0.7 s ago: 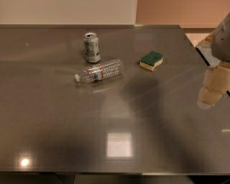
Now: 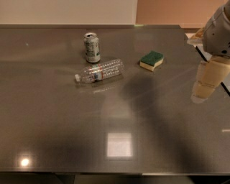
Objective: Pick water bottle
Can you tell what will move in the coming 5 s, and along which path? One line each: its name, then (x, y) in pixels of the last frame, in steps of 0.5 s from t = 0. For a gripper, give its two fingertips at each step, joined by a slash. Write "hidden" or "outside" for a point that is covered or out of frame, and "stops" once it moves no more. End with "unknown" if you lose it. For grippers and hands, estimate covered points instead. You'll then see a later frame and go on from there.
clear plastic water bottle: (101, 72) (101, 72) (101, 72) (101, 72) (101, 72) (101, 72) (101, 72) (101, 72) (103, 72) (105, 68) (108, 52)
robot gripper with tan fingers: (197, 101)/(189, 42) (178, 92)/(166, 37) (159, 86)/(144, 36) (141, 82)/(125, 37) (126, 79)/(110, 38) (119, 81)/(102, 44) (115, 84)/(96, 53) (113, 86)/(95, 60) (113, 83)/(101, 63) (114, 77)/(106, 61) (118, 62)/(110, 44)

